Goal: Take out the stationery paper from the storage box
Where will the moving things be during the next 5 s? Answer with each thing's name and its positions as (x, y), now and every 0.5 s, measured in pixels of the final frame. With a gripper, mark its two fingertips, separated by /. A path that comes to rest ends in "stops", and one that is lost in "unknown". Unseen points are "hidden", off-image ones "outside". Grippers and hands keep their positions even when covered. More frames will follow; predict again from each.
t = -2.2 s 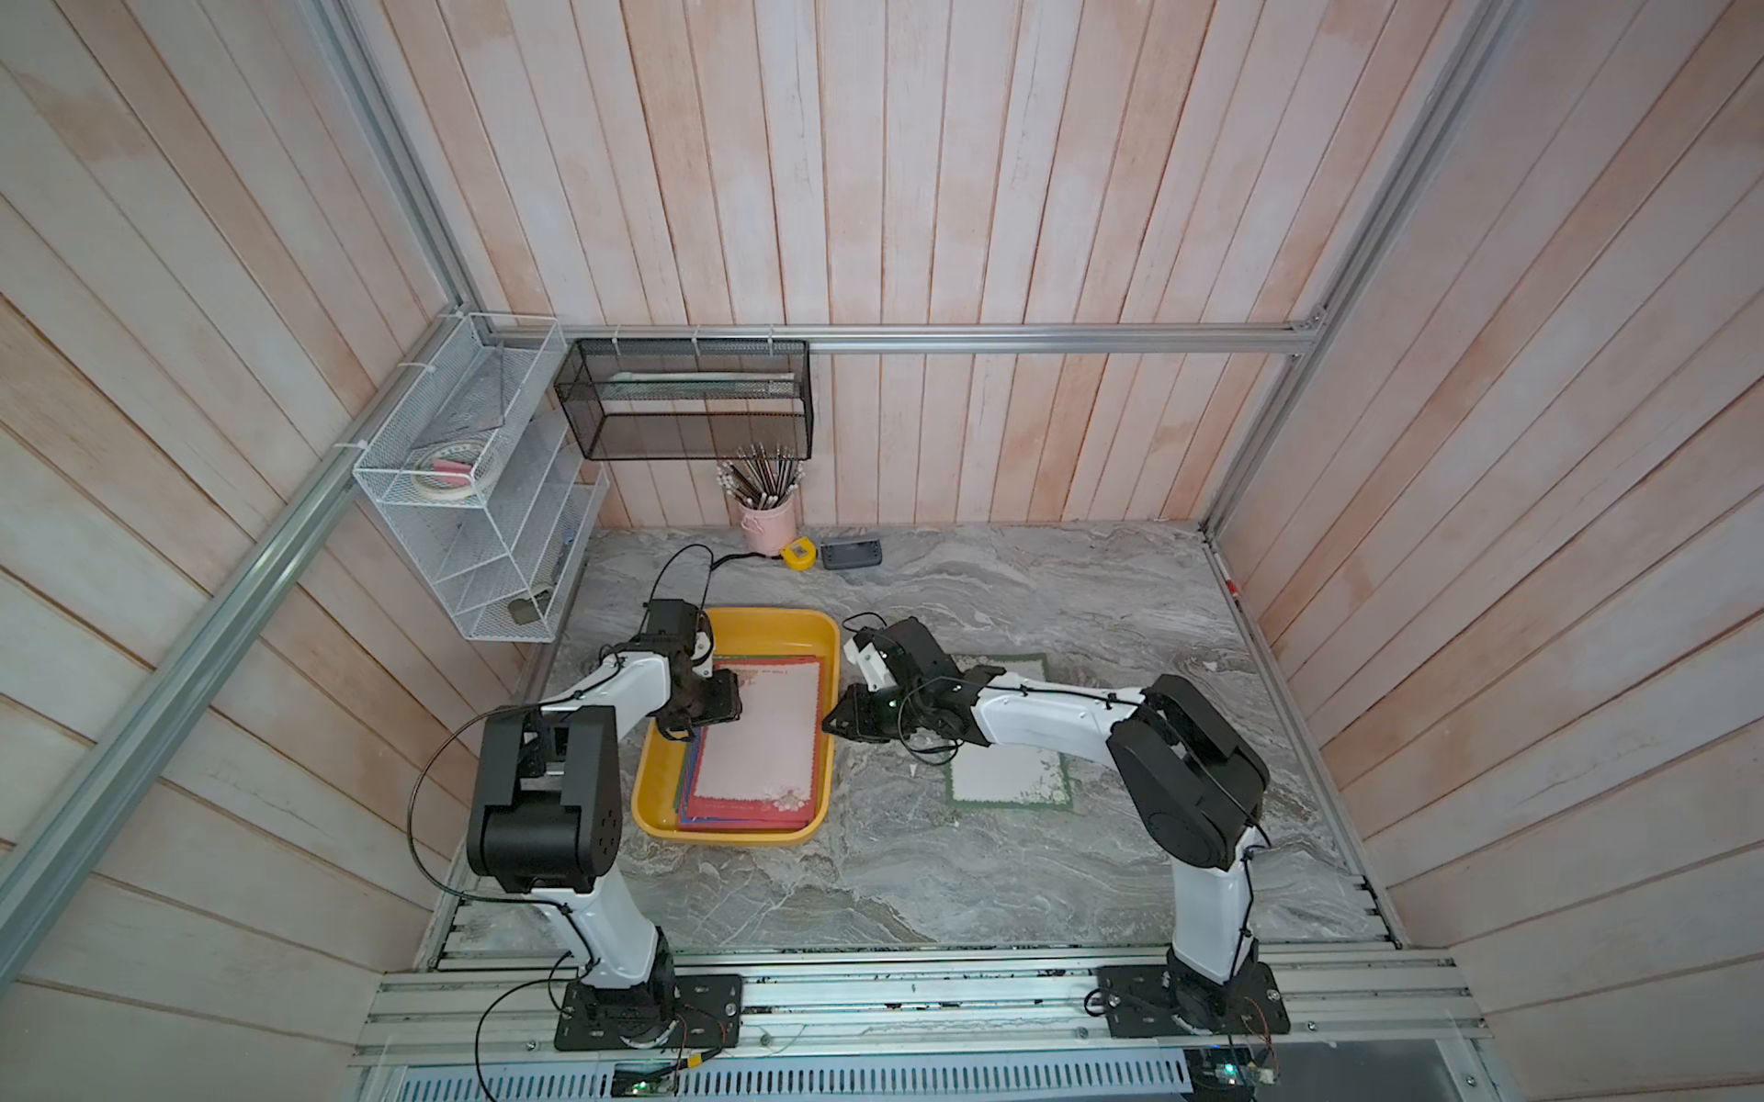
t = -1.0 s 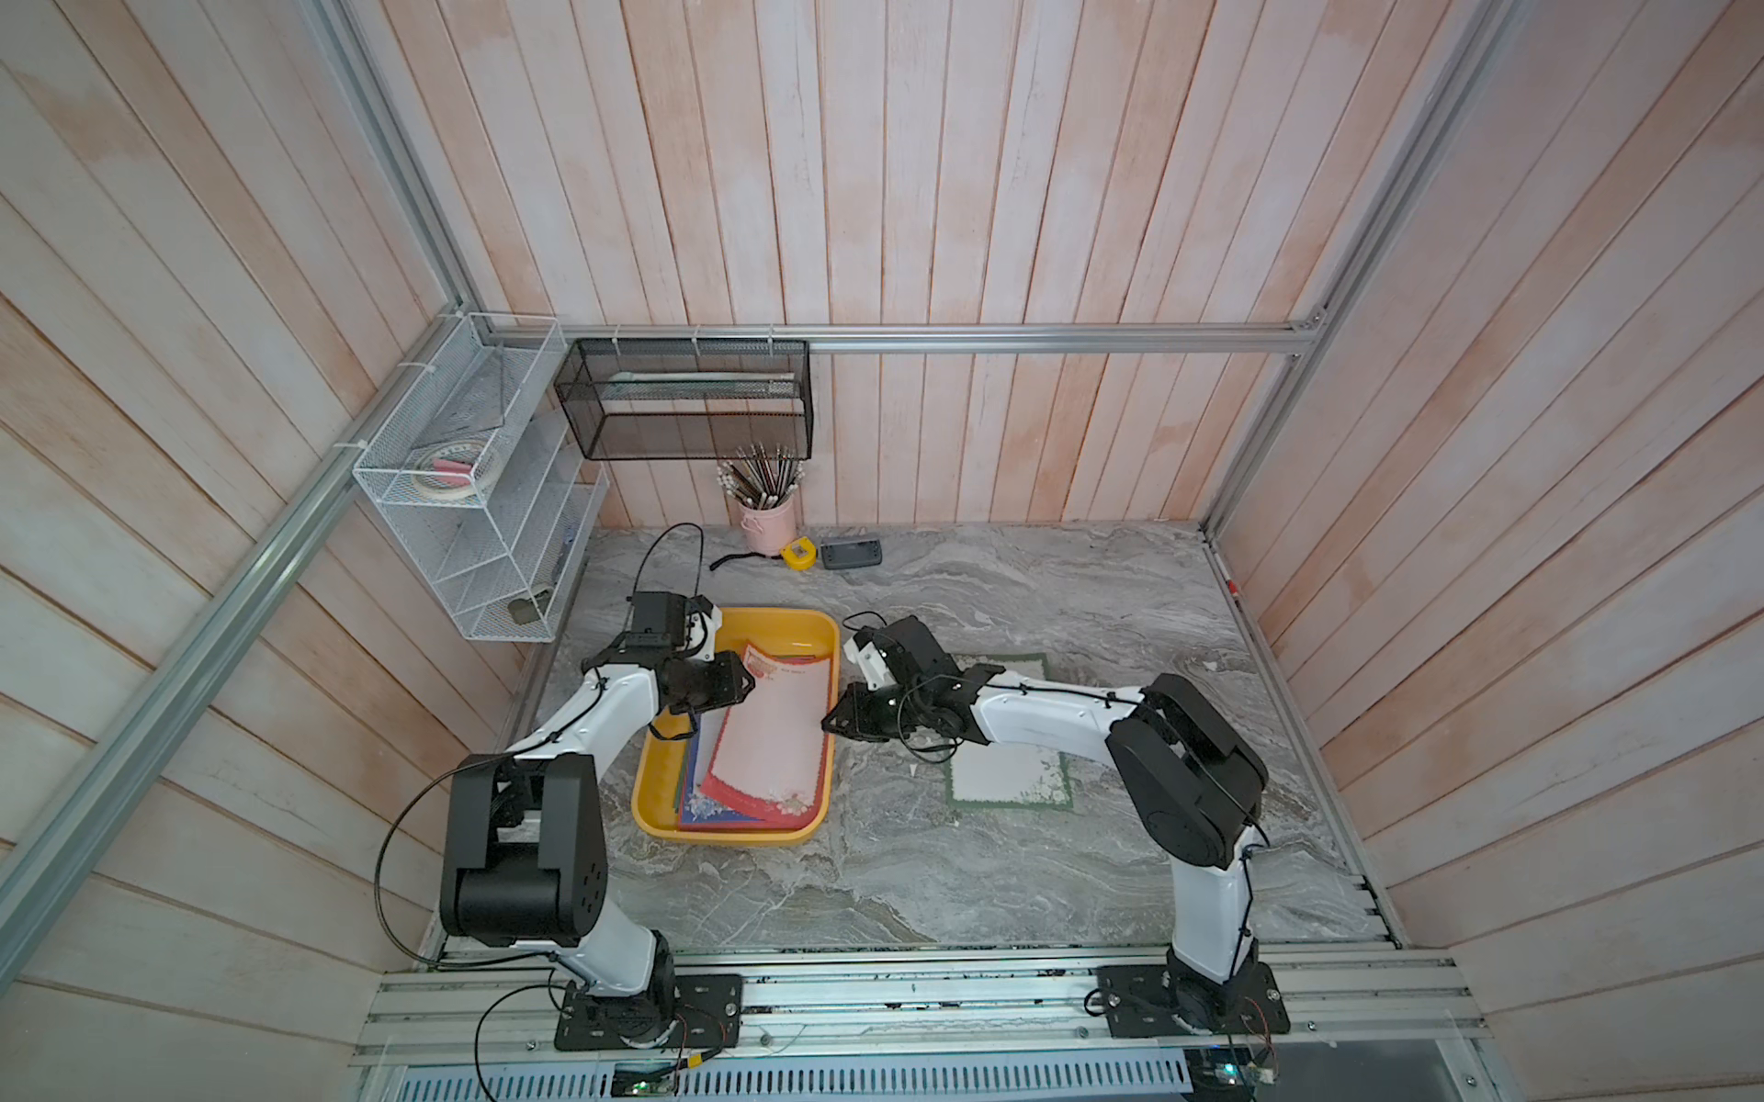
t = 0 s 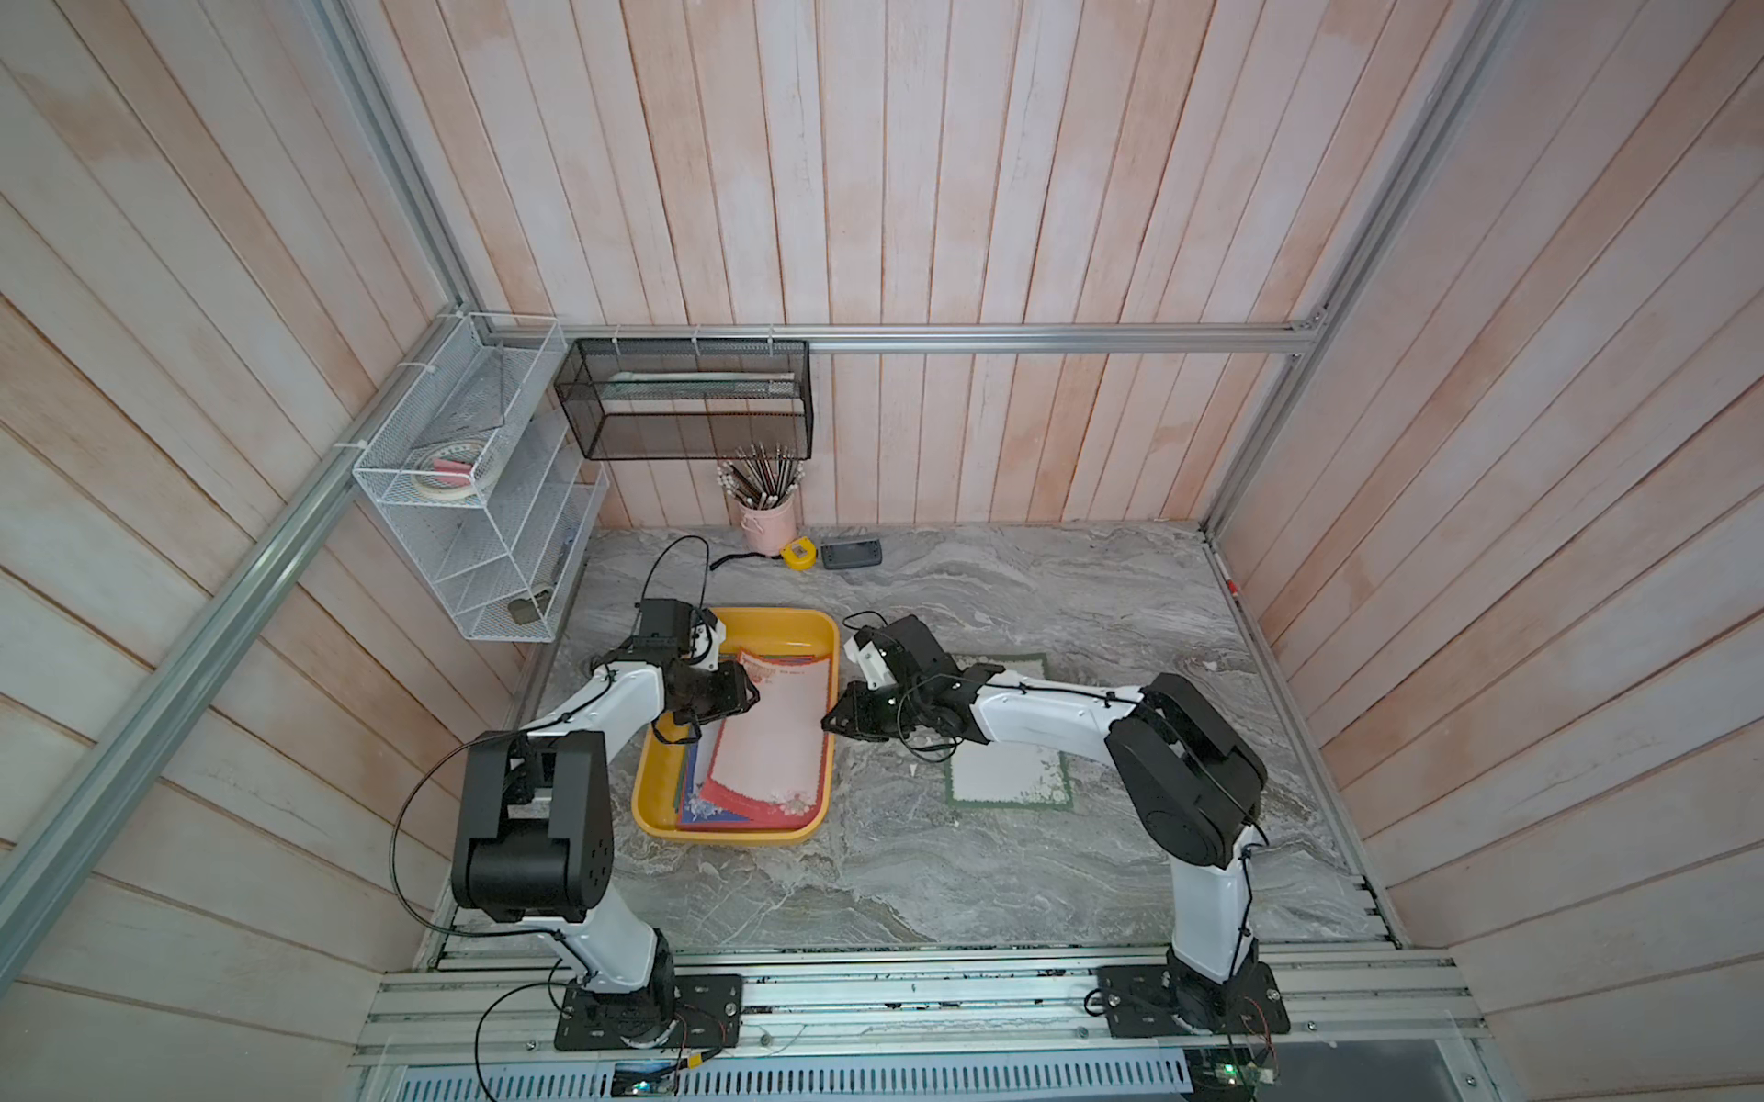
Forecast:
red-bordered stationery paper: (769, 736) (769, 736) (773, 736) (777, 736) (778, 736) (780, 736) (780, 730) (774, 691) (758, 614) (802, 543) (863, 592)
robot's left gripper: (735, 704)/(759, 697) (735, 706)/(762, 698) (743, 718)/(759, 713) (751, 713)/(769, 706) (753, 717)/(777, 707) (759, 716)/(771, 710) (763, 707)/(764, 706) (754, 674)/(754, 673) (735, 599)/(735, 599) (753, 546)/(754, 547) (786, 588)/(786, 589)
robot's right gripper: (823, 724)/(831, 725) (822, 724)/(830, 725) (822, 724)/(830, 725) (822, 723)/(830, 724) (822, 723)/(830, 725) (822, 723)/(830, 725) (822, 722)/(830, 723) (820, 716)/(841, 718) (814, 653)/(845, 651) (893, 640)/(923, 608) (975, 697)/(1013, 625)

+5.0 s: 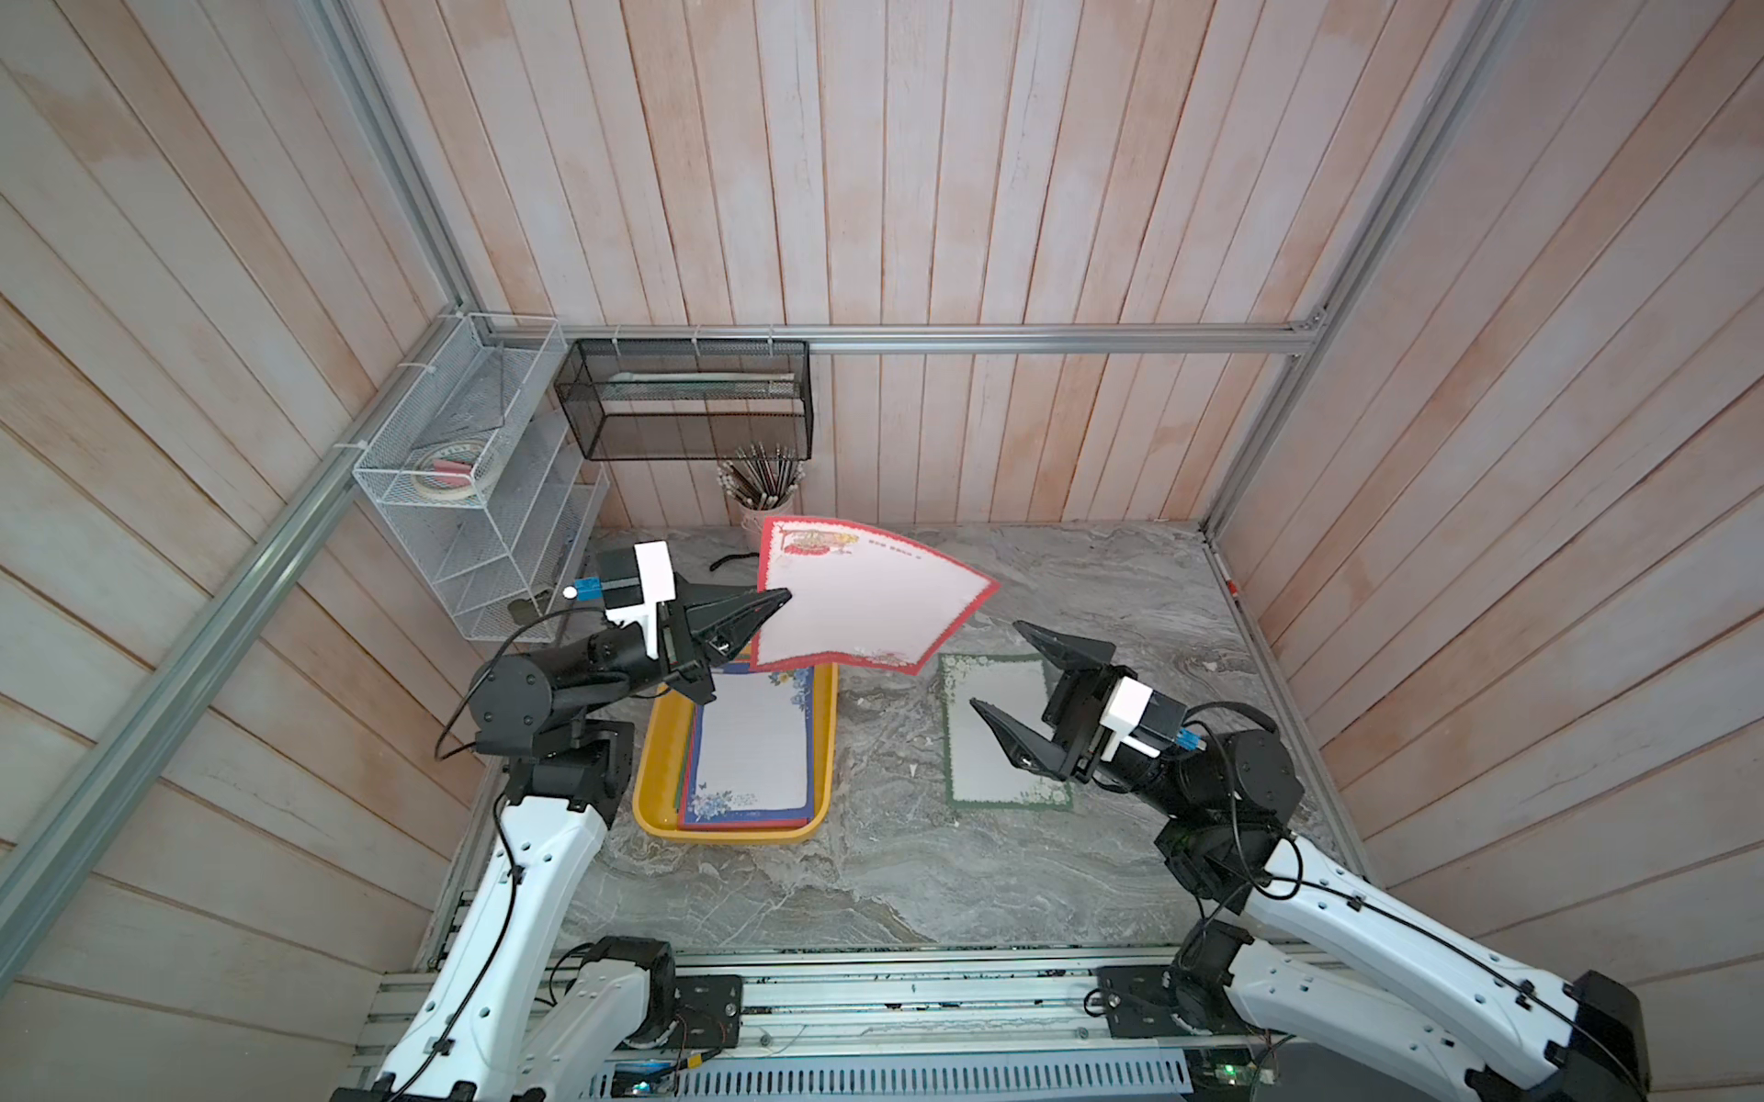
red-bordered stationery paper: (863, 592) (869, 628) (876, 645) (882, 650) (884, 653) (882, 653) (882, 653) (885, 656) (926, 634) (1028, 543) (1053, 628)
robot's left gripper: (786, 588)/(786, 589) (791, 625)/(791, 626) (793, 638)/(793, 639) (802, 646)/(802, 647) (803, 646)/(803, 647) (802, 644)/(803, 646) (800, 647)/(801, 649) (792, 609)/(807, 693) (790, 607)/(811, 699) (793, 584)/(822, 661) (854, 591)/(882, 657)
robot's right gripper: (975, 697)/(1013, 625) (947, 696)/(974, 619) (922, 688)/(938, 623) (908, 699)/(919, 639) (906, 693)/(916, 644) (905, 679)/(910, 654) (907, 665)/(908, 664) (910, 666)/(910, 666) (944, 645)/(944, 645) (1045, 566)/(1045, 566) (1062, 623)/(1063, 623)

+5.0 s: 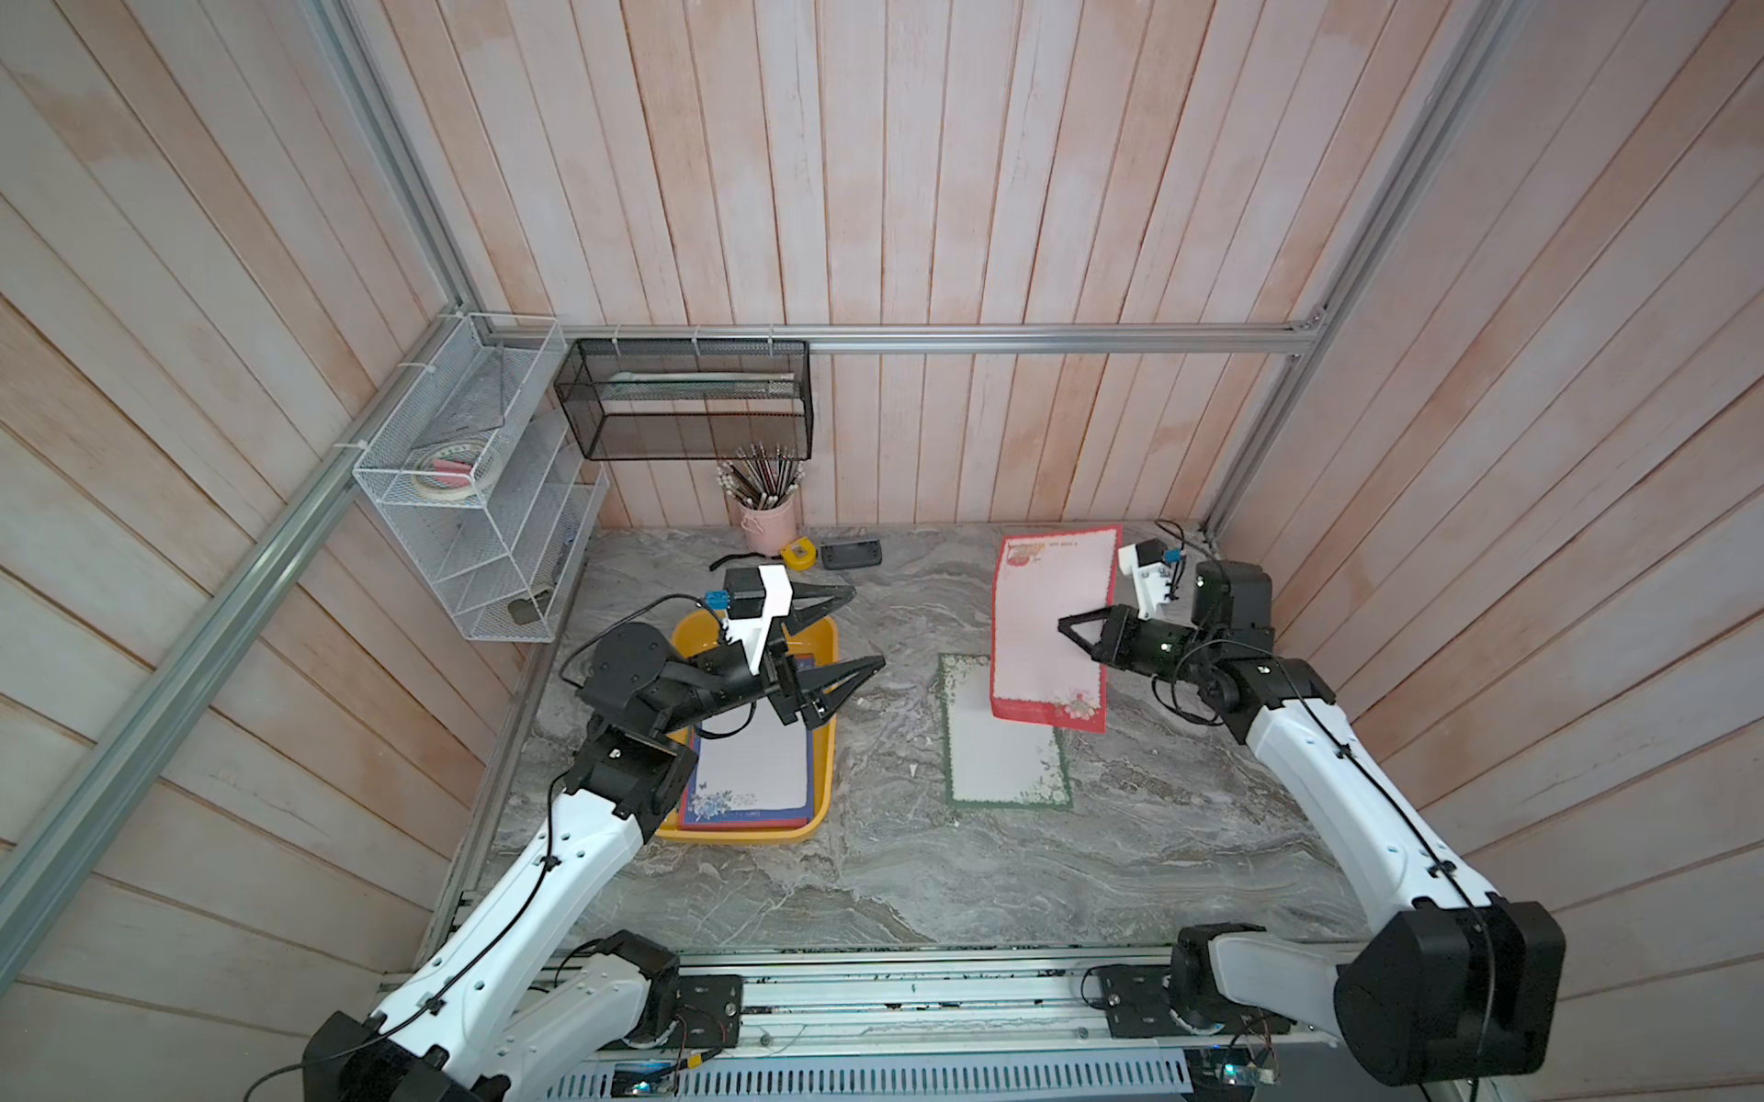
red-bordered stationery paper: (1053, 628) (1025, 681) (1007, 707) (1003, 719) (1003, 722) (1003, 730) stops
robot's right gripper: (1062, 623)/(1063, 623) (1034, 678)/(1035, 678) (1017, 690)/(1017, 690) (1013, 703)/(1013, 703) (1015, 714)/(1016, 715) (1017, 721)/(1023, 727) (1022, 722)/(1038, 734) (1038, 727)/(1062, 741) (1050, 723)/(1078, 736) (1065, 698)/(1095, 710) (1055, 666)/(1087, 673)

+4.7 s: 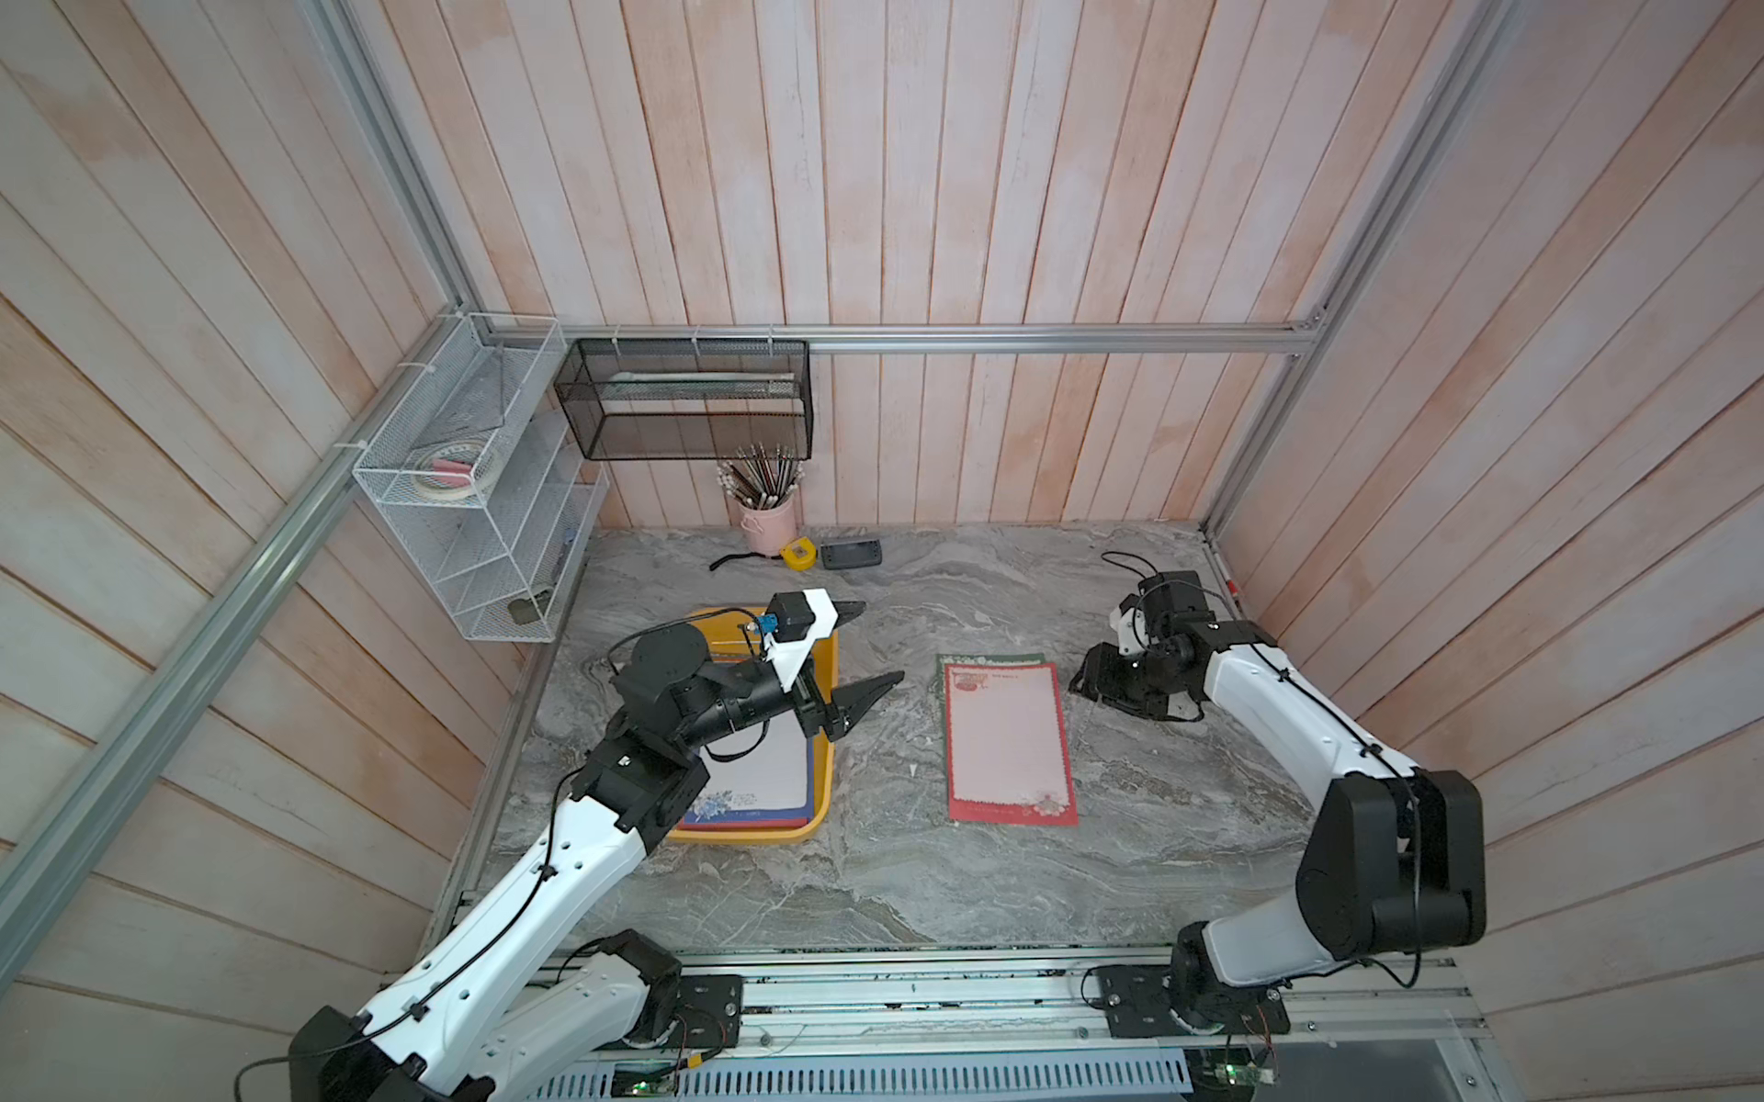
robot's left gripper: (866, 608)/(901, 673) (850, 589)/(893, 648) (816, 589)/(867, 630) (710, 624)/(758, 625) (698, 662)/(740, 654) (691, 693)/(732, 686) (690, 714)/(731, 707) (694, 725)/(734, 719) stops
robot's right gripper: (1072, 688)/(1102, 699) (1023, 654)/(1056, 656) (979, 626)/(1010, 619) (923, 645)/(952, 635) (863, 700)/(888, 695) (841, 718)/(863, 718) stops

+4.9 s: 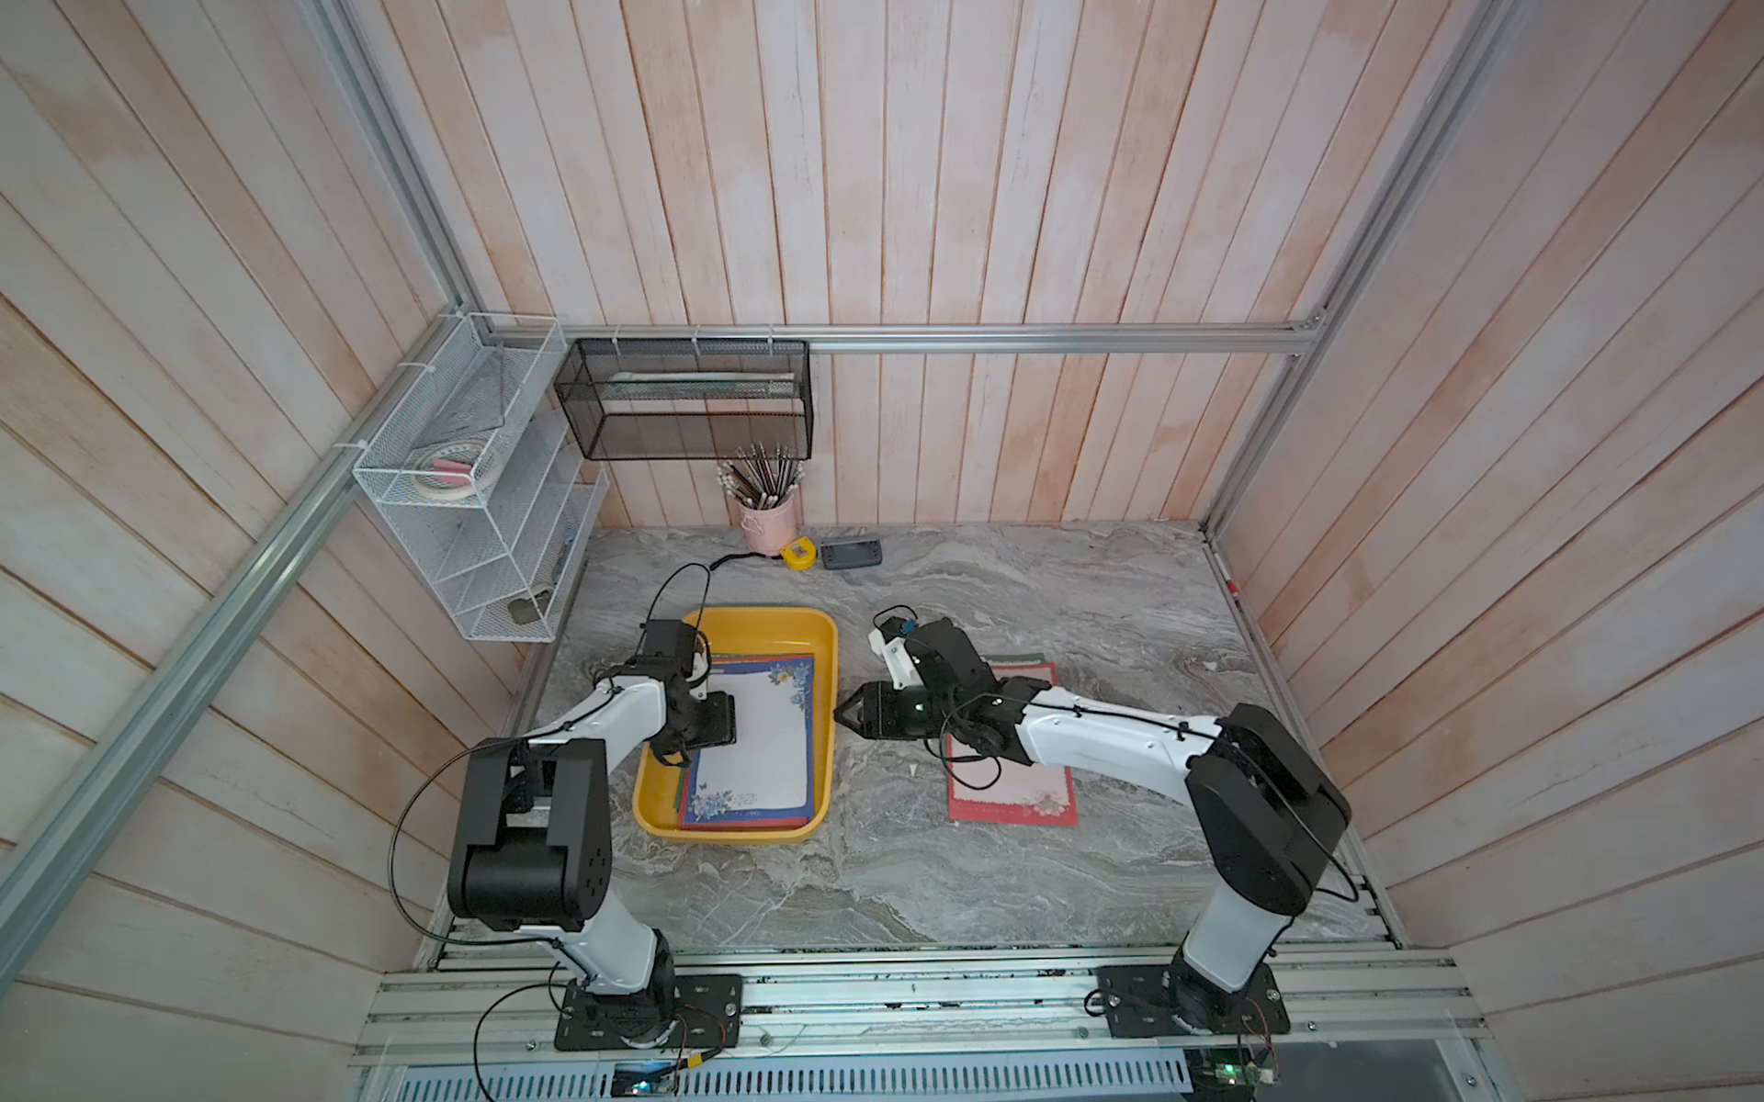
blue-bordered stationery paper: (750, 738) (751, 738) (752, 738) (753, 738) (756, 738) (762, 737) (770, 734) (777, 731) stops
robot's left gripper: (694, 738)/(734, 731) (695, 738)/(735, 732) (696, 739)/(737, 733) (699, 739)/(740, 733) (701, 739)/(742, 732) (707, 737)/(747, 730) (721, 726)/(757, 718) (733, 714)/(763, 706) (747, 710)/(772, 702) (749, 718)/(774, 709) (762, 713)/(781, 705)

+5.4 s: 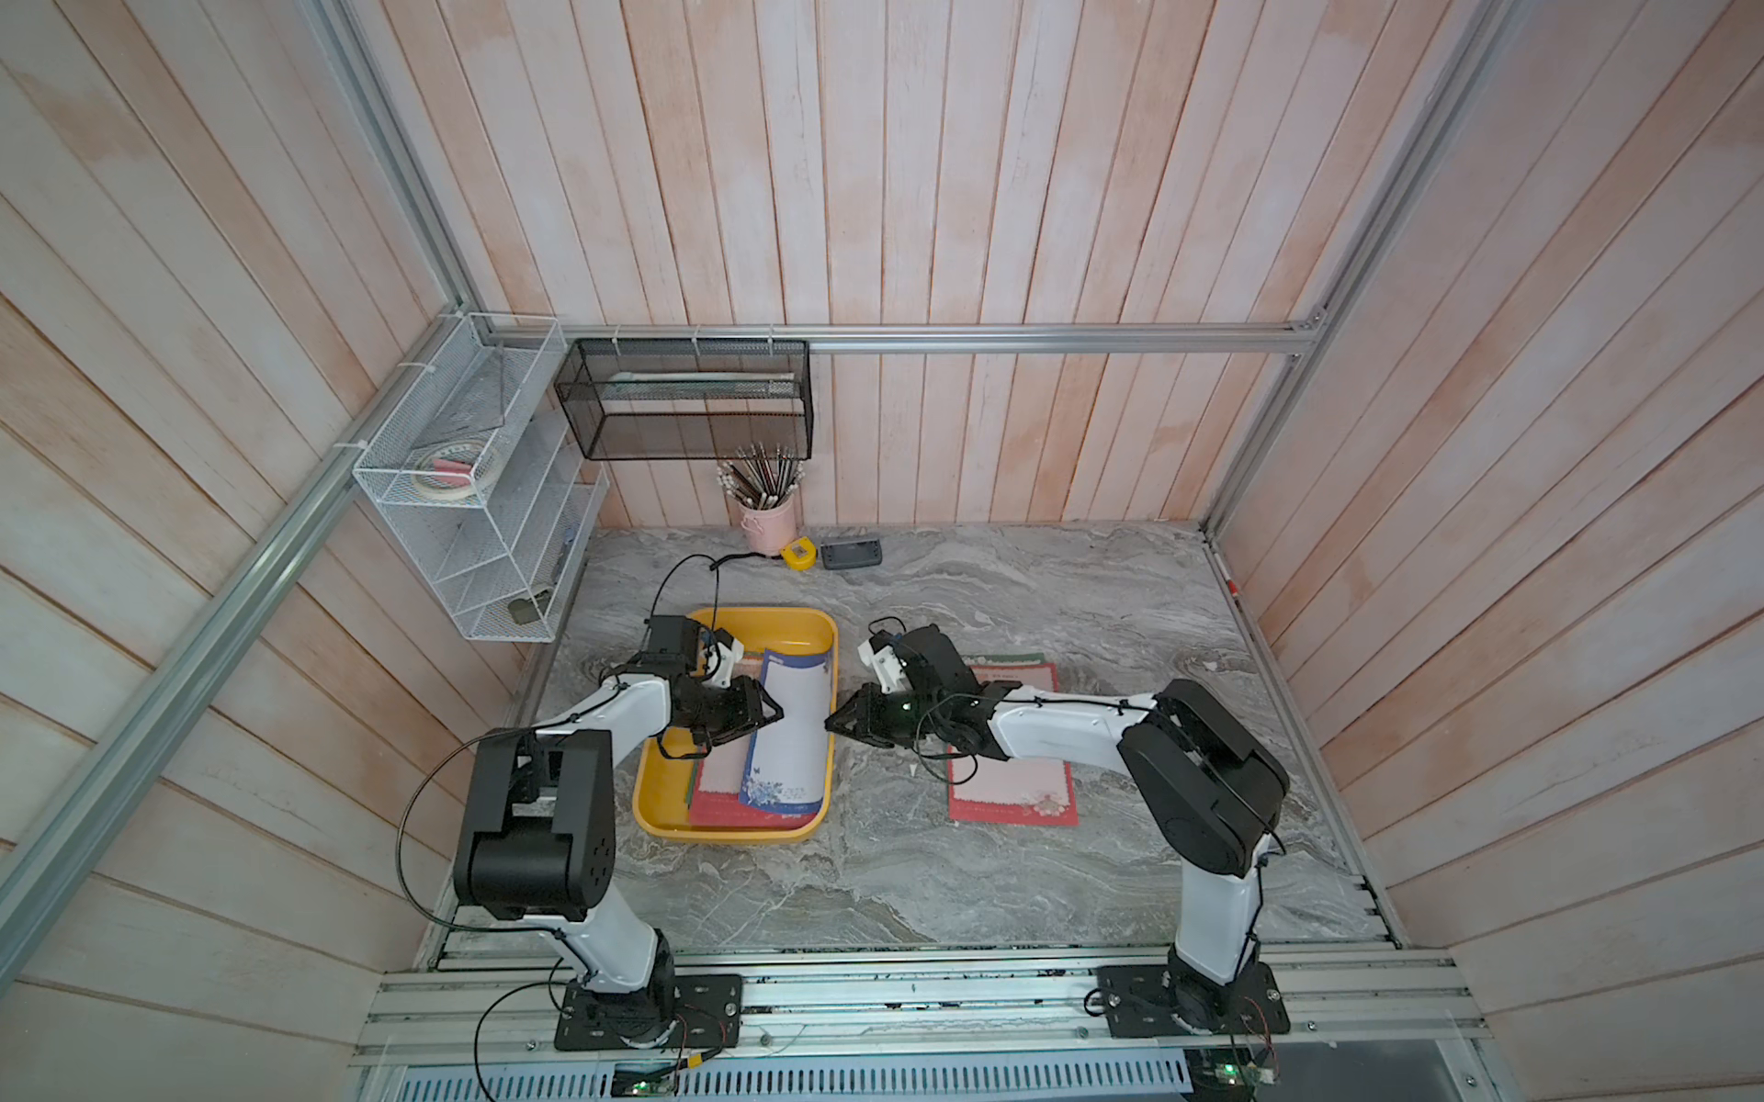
blue-bordered stationery paper: (788, 730) (788, 730) (790, 730) (791, 728) (790, 714) (787, 667) (778, 584) (831, 565) (898, 604) (915, 663) (933, 679)
robot's left gripper: (760, 724)/(783, 714) (763, 729)/(786, 719) (771, 731)/(787, 725) (777, 730)/(785, 727) (774, 713)/(775, 712) (757, 669)/(758, 669) (756, 608)/(757, 608) (805, 552)/(806, 553) (829, 635)/(830, 636) (834, 665)/(834, 667) (852, 689)/(852, 690)
robot's right gripper: (826, 724)/(834, 727) (826, 724)/(834, 727) (826, 725)/(834, 727) (827, 726)/(835, 728) (827, 719)/(838, 723) (833, 692)/(855, 695) (874, 626)/(899, 616) (967, 637)/(1017, 584) (980, 675)/(1039, 589) (960, 683)/(1001, 594) (942, 690)/(963, 618)

